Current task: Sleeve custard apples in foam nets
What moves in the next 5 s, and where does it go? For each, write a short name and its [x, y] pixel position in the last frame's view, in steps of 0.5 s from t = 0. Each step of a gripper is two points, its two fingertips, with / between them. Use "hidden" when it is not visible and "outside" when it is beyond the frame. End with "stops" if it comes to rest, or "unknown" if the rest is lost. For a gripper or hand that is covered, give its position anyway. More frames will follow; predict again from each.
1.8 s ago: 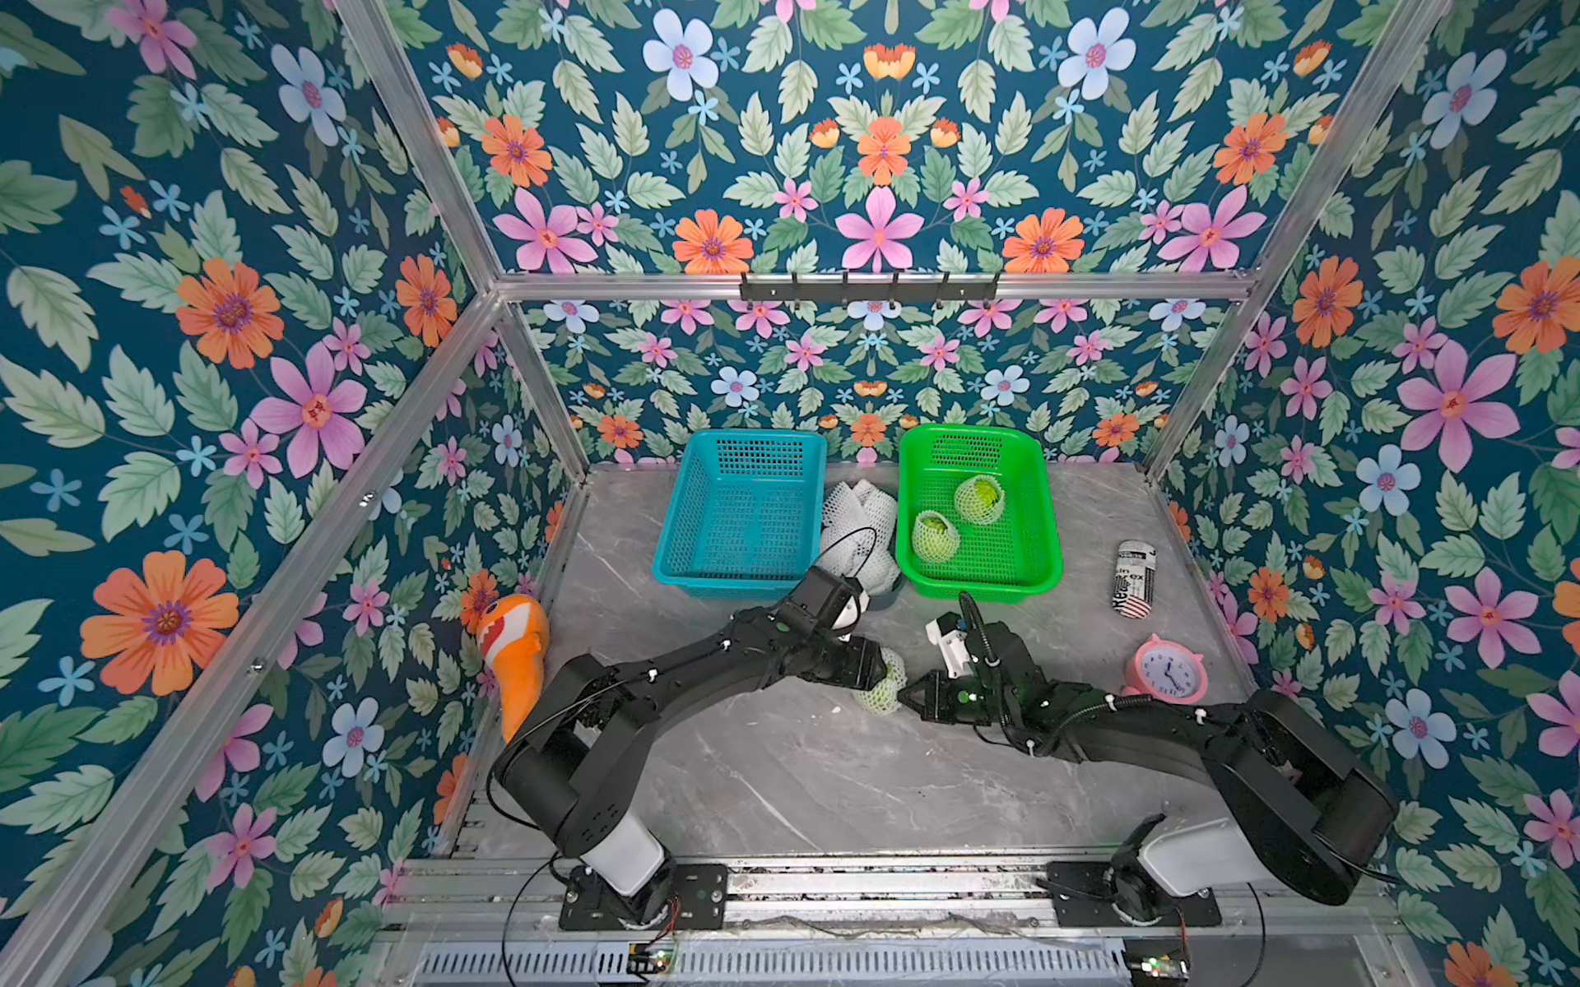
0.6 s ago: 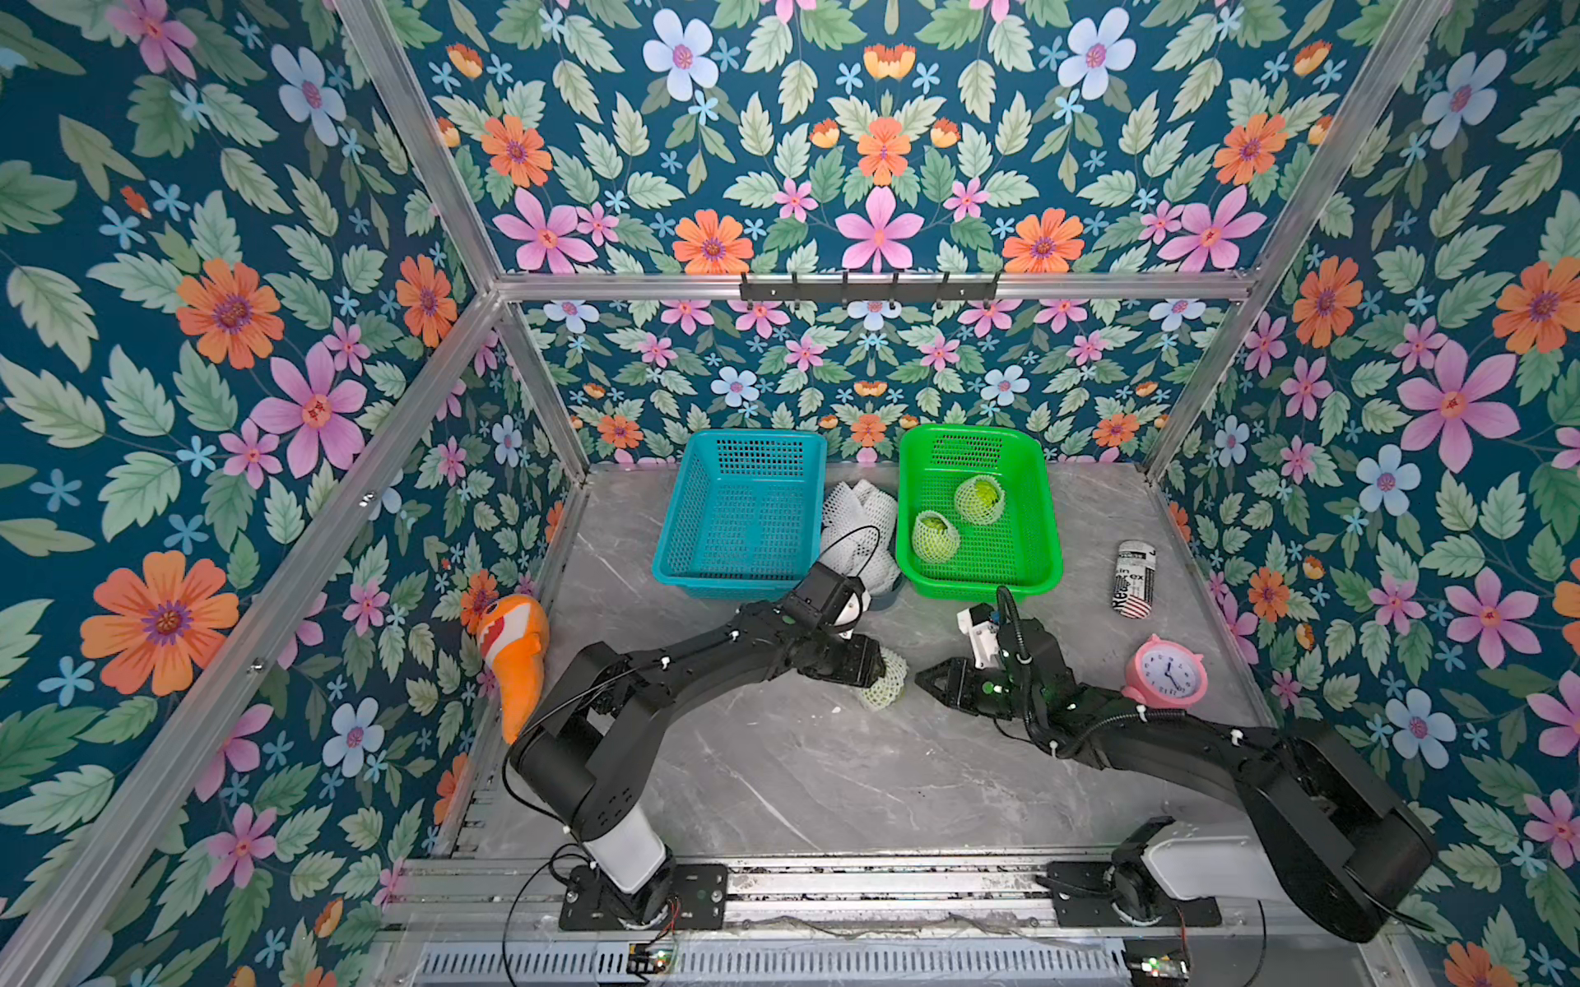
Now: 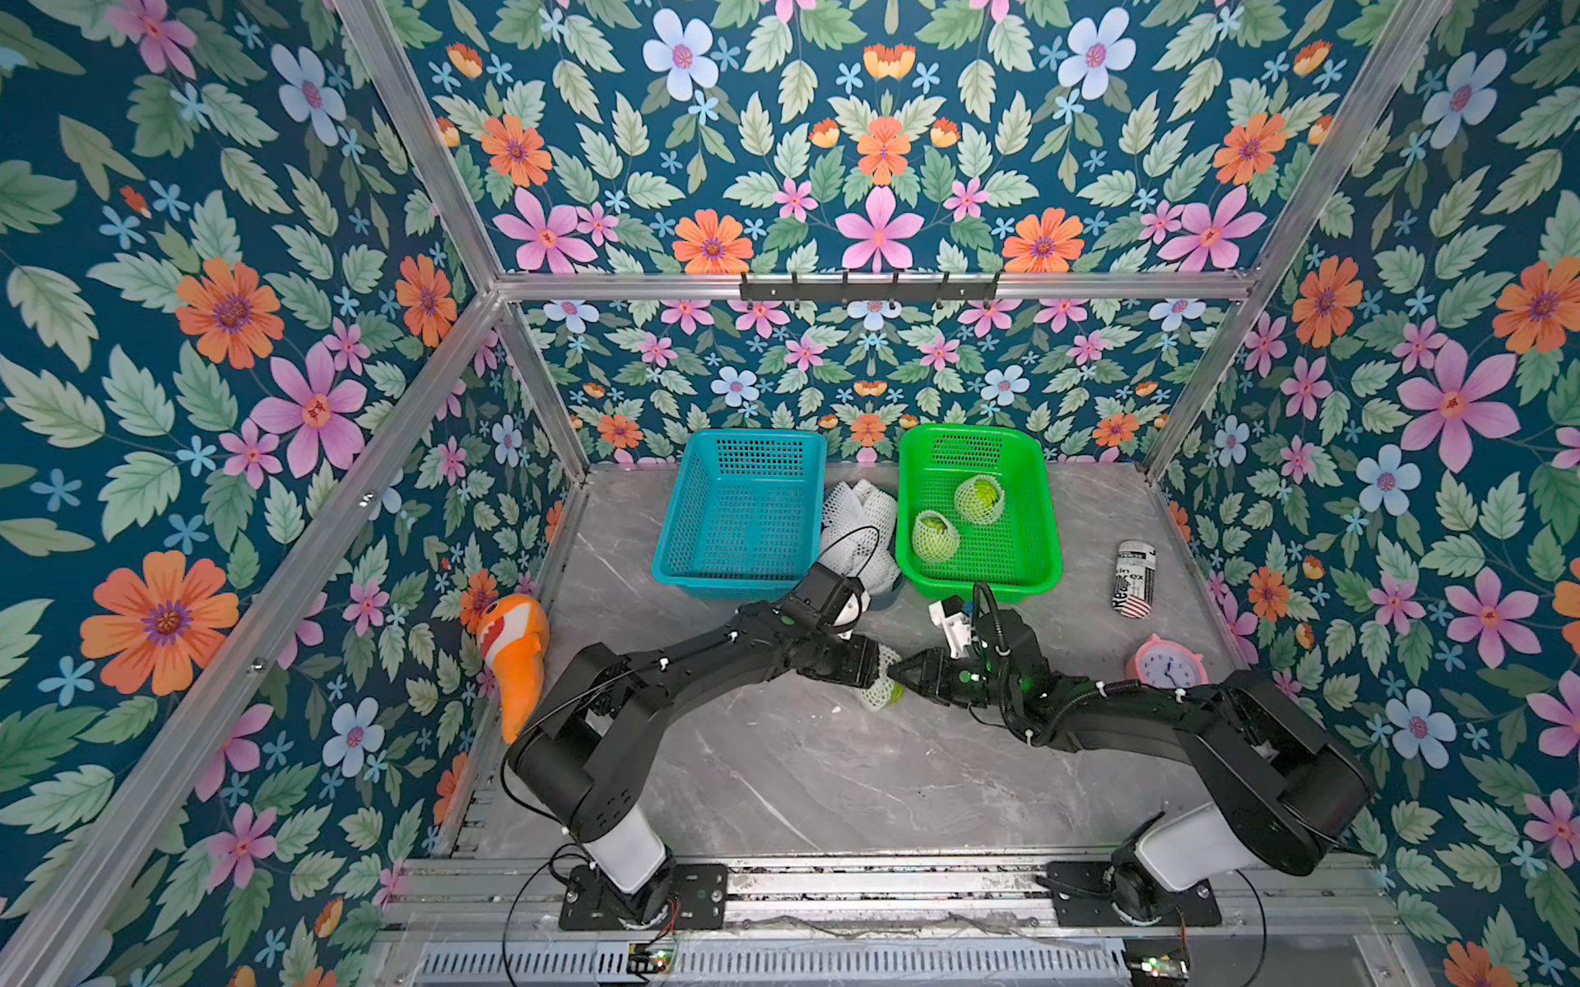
green custard apple in white foam net: [879, 681] [879, 681] [880, 683] [881, 685] [880, 684] [872, 685] hidden hidden hidden hidden [842, 683]
right gripper: [889, 666]/[889, 676] [886, 666]/[889, 676] [896, 673]/[897, 685] [906, 679]/[906, 694] [908, 678]/[910, 689] [904, 681]/[906, 691] [887, 686]/[894, 701] [864, 689]/[878, 714] [841, 693]/[863, 727] [833, 689]/[857, 726] [828, 684]/[854, 721]

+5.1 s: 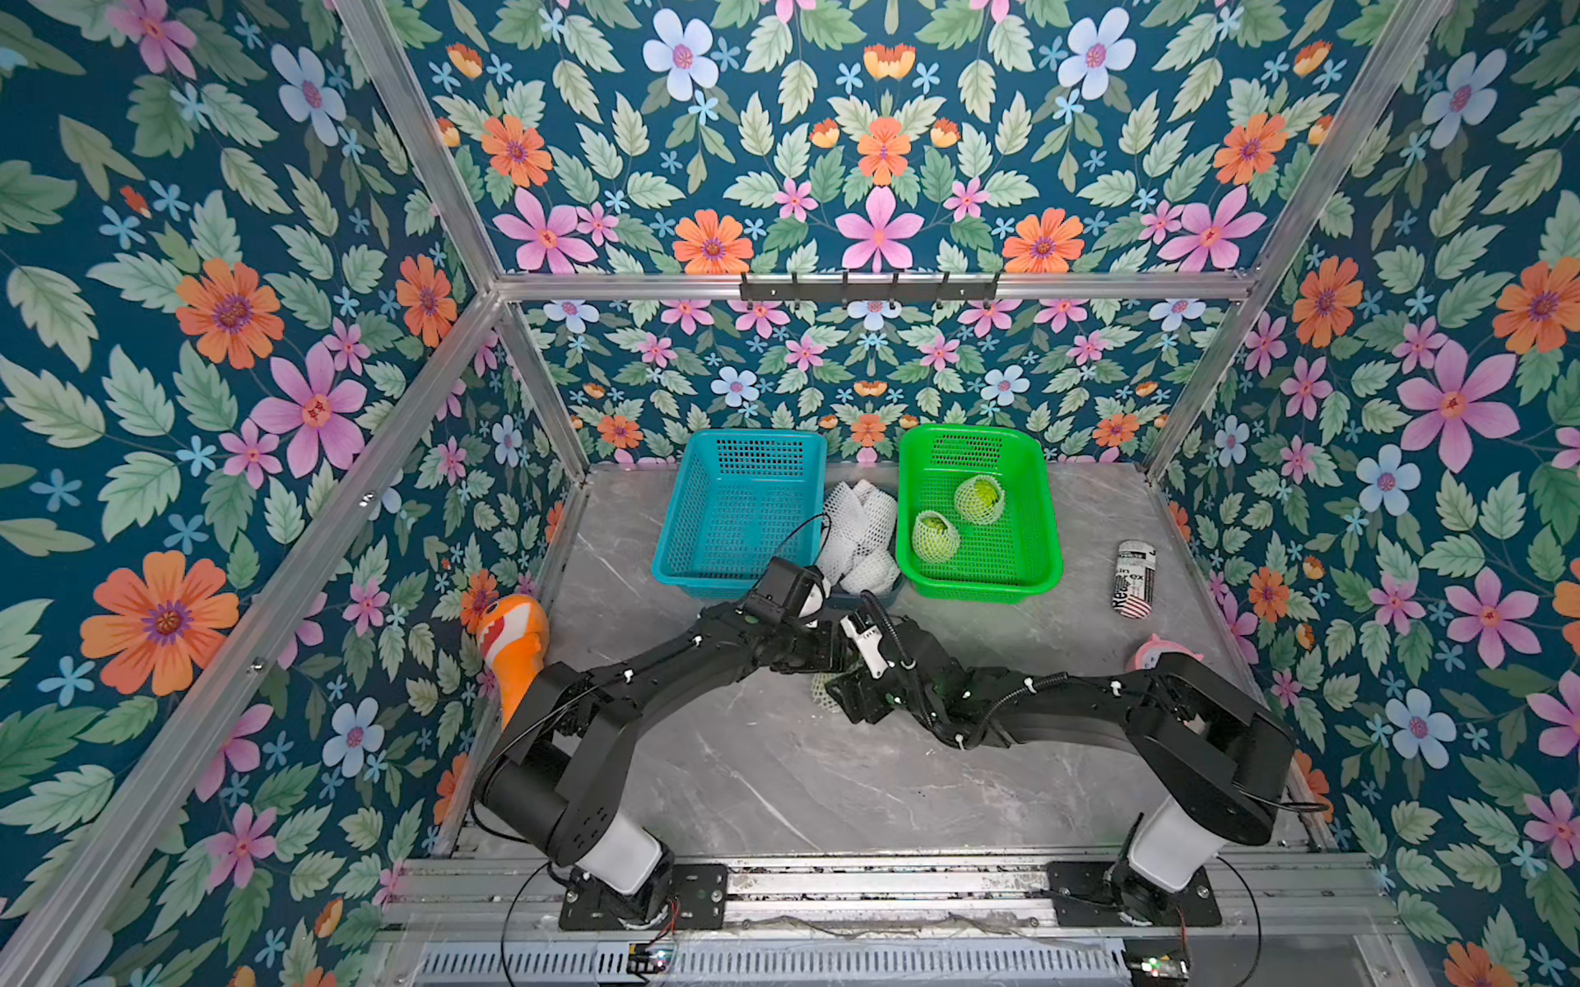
green custard apple in white foam net: [842, 683] [854, 676] [872, 655] [881, 641] [884, 626] [892, 600] [899, 573] [913, 550] [958, 523] [985, 506] [985, 535]
left gripper: [854, 649]/[852, 659] [854, 642]/[852, 651] [844, 634]/[842, 642] [844, 626]/[841, 633] [845, 620]/[842, 629] [834, 616]/[829, 627] [824, 612]/[817, 625] stops
right gripper: [827, 683]/[854, 721] [842, 688]/[866, 723] [860, 659]/[886, 691] [869, 637]/[896, 667] [874, 619]/[901, 650] [886, 594]/[912, 627] [899, 568]/[924, 604] [911, 548]/[936, 585] [948, 521]/[970, 565] [970, 501]/[983, 533] [973, 513]/[973, 540]

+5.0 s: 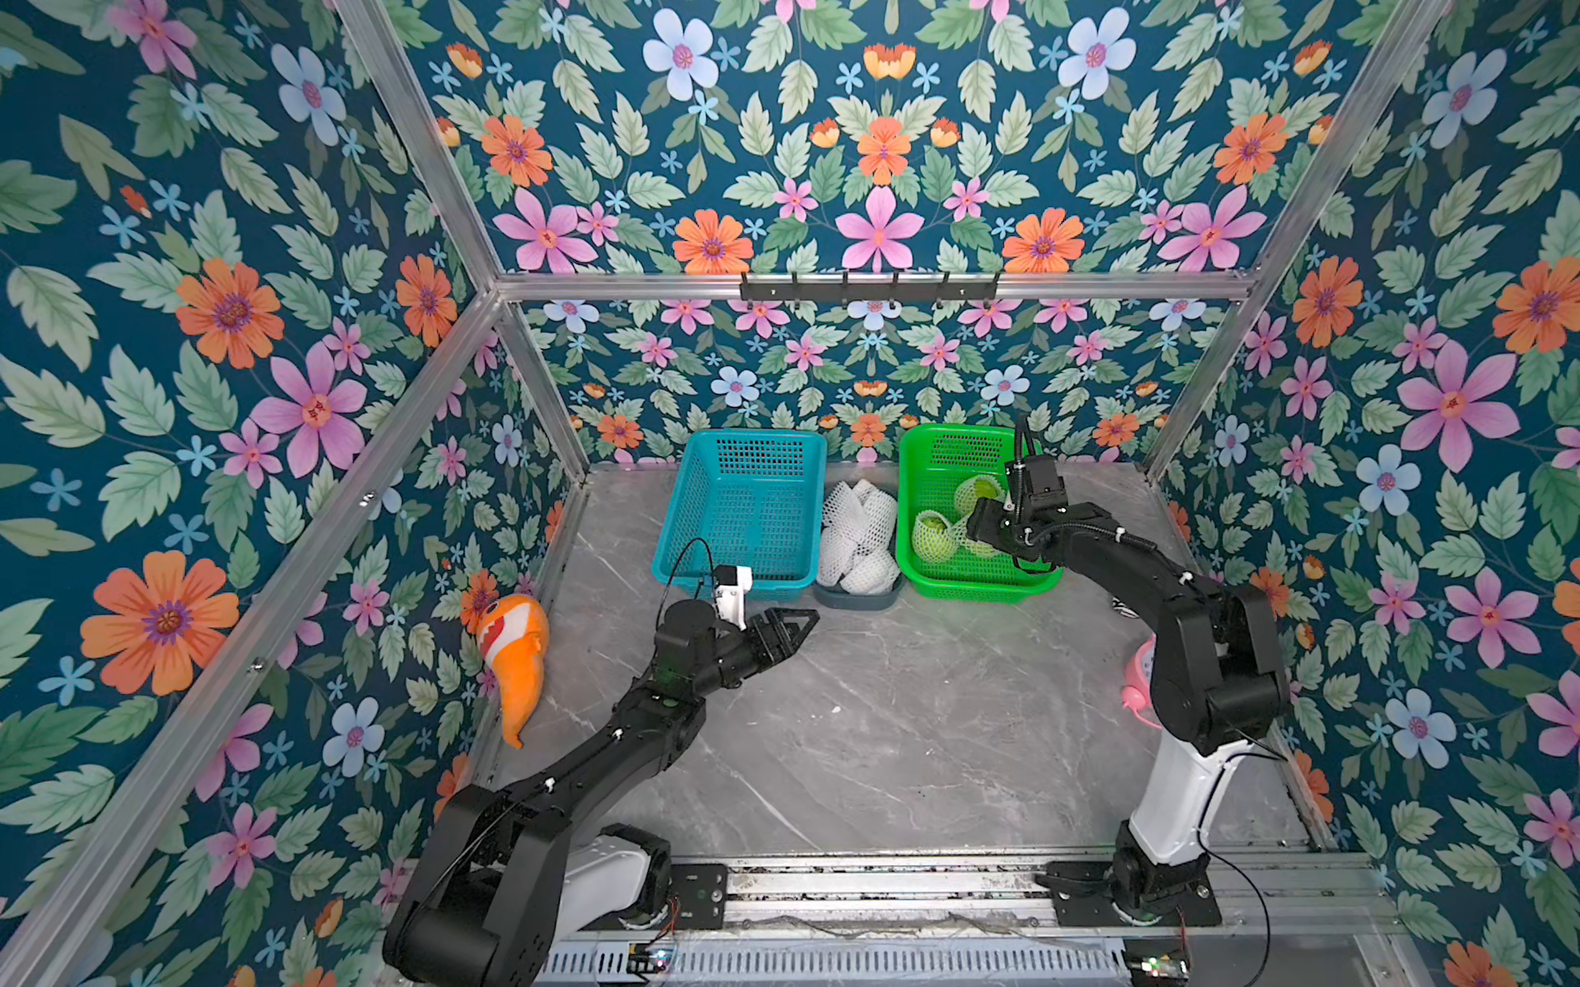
left gripper: [817, 612]/[810, 627] [817, 614]/[810, 629] [817, 609]/[810, 624] [795, 583]/[793, 603] [772, 556]/[776, 582] [765, 569]/[771, 598] [764, 586]/[770, 615] stops
right gripper: [973, 513]/[973, 540] [965, 526]/[965, 553] [975, 503]/[970, 533] [991, 520]/[987, 550] [1007, 537]/[1004, 567] [996, 521]/[991, 552] [979, 514]/[973, 545] [969, 524]/[965, 553] stops

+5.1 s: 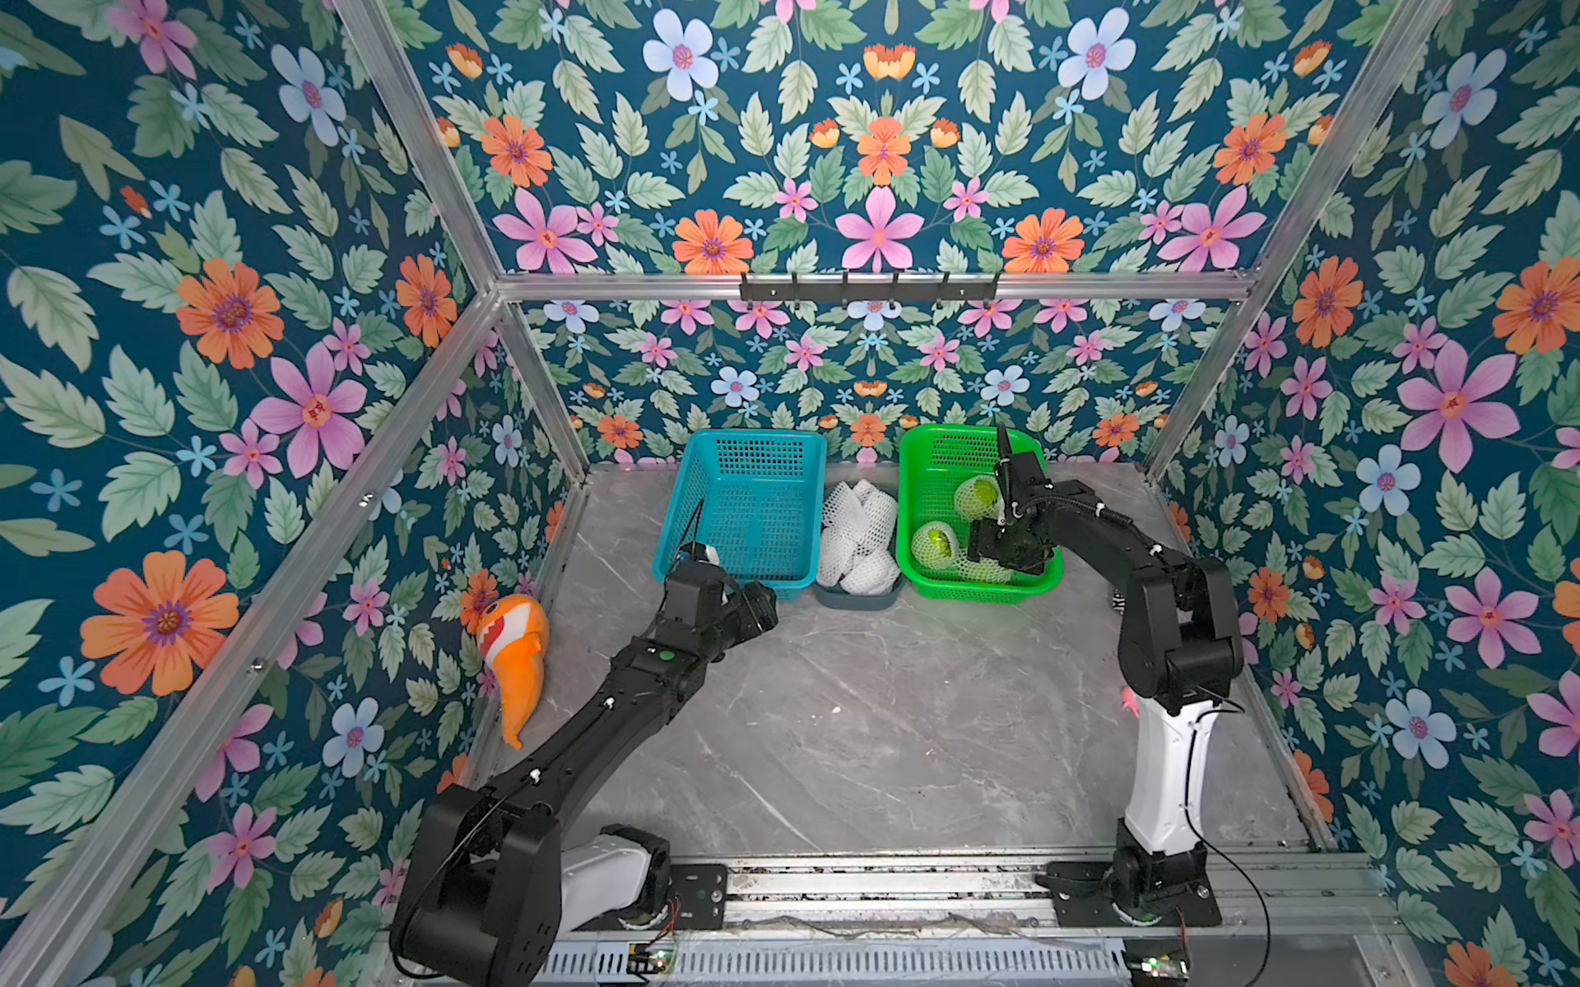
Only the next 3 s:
left gripper: [773, 592]/[775, 622] [771, 592]/[775, 622] [770, 594]/[775, 624] [767, 586]/[773, 616] [758, 565]/[769, 596] [680, 563]/[714, 580] [617, 601]/[681, 595]
right gripper: [973, 528]/[968, 558] [966, 524]/[961, 553] [959, 527]/[956, 557] [971, 530]/[966, 561] [1004, 542]/[999, 575] [1041, 578]/[1036, 609] [1061, 603]/[1095, 613]

